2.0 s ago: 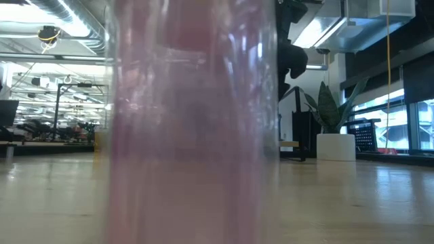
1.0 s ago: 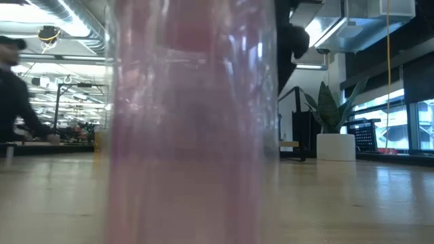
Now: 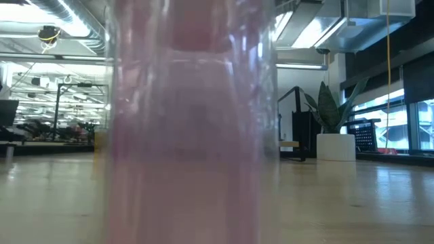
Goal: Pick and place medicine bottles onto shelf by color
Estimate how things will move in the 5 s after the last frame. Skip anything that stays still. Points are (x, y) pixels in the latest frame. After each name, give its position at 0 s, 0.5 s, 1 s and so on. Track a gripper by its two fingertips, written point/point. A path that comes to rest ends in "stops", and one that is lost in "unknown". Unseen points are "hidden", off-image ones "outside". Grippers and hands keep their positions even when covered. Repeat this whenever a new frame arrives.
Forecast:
orange pill bottle: hidden hidden hidden hidden (277, 155) (264, 155) (218, 155) stops
left gripper: outside (176, 112)/(207, 105) (183, 119)/(214, 112) (189, 136)/(222, 129) (198, 150)/(232, 143) (195, 150)/(229, 143) (180, 122)/(210, 115) (142, 81)/(173, 61) (118, 83)/(151, 58) (93, 86)/(130, 55) (80, 80)/(117, 49)

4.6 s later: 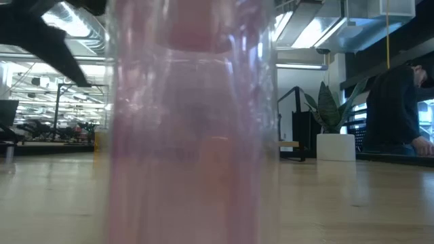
orange pill bottle: (217, 155) (217, 155) (217, 155) (215, 154) (212, 153) (195, 139) hidden (111, 7) hidden hidden hidden
left gripper: (88, 86)/(125, 54) (78, 79)/(115, 48) (68, 71)/(104, 42) (62, 67)/(97, 39) (62, 67)/(96, 39) (61, 67)/(92, 39) (89, 41)/(119, 17) outside outside outside outside
right gripper: outside outside outside (267, 154)/(236, 151) (266, 159)/(242, 155) (227, 146)/(207, 142) (183, 75)/(170, 71) (112, 10)/(125, 10) outside outside outside

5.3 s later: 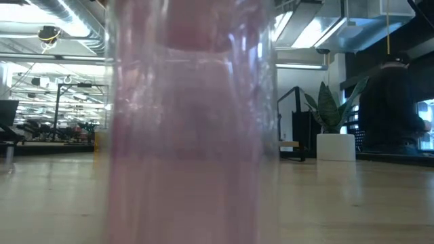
orange pill bottle: hidden hidden hidden hidden (100, 8) (103, 9) (110, 5) hidden hidden hidden hidden
left gripper: outside outside outside outside (73, 3)/(115, 0) (80, 8)/(119, 4) (94, 13)/(128, 7) outside (175, 78)/(193, 75) (177, 95)/(195, 92) (178, 104)/(195, 101)

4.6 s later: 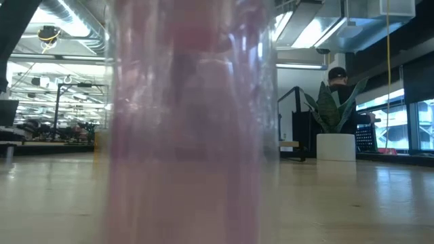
left gripper: (178, 98)/(195, 95) (178, 106)/(195, 102) stops

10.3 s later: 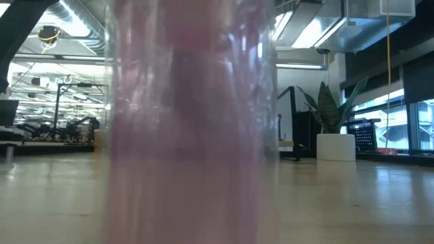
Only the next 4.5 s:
left gripper: (178, 108)/(195, 105) (178, 108)/(195, 105) (178, 108)/(195, 105) (178, 108)/(195, 105) (178, 108)/(195, 105) (178, 108)/(195, 105) (177, 103)/(195, 100) (175, 95)/(194, 91) (165, 87)/(187, 84) (120, 75)/(143, 72)

